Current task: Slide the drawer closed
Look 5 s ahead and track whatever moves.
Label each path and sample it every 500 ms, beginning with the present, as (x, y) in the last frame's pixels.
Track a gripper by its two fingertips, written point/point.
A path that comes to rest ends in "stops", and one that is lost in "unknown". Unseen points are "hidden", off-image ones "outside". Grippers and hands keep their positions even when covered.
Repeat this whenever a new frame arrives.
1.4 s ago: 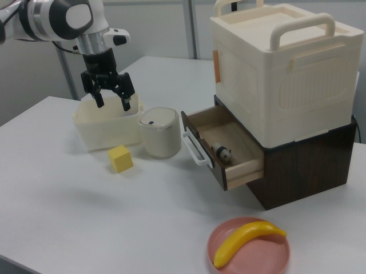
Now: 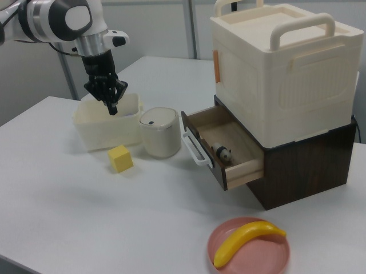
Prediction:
wooden drawer with white handle: (224, 146) (224, 146) (224, 146) (227, 145) (235, 143) (246, 138) (257, 134) (261, 132) stops
small panda toy: (222, 152) (222, 152) (222, 152) (225, 151) (232, 148) hidden hidden hidden hidden hidden hidden
gripper: (114, 114)/(113, 114) (121, 119)/(121, 119) (157, 137)/(156, 136) (180, 157)/(180, 156) (195, 155)/(195, 155) (216, 144)/(216, 144) (223, 144)/(223, 144) (224, 142)/(224, 142) (202, 134)/(202, 134) (145, 119)/(143, 119) (126, 108)/(109, 105)

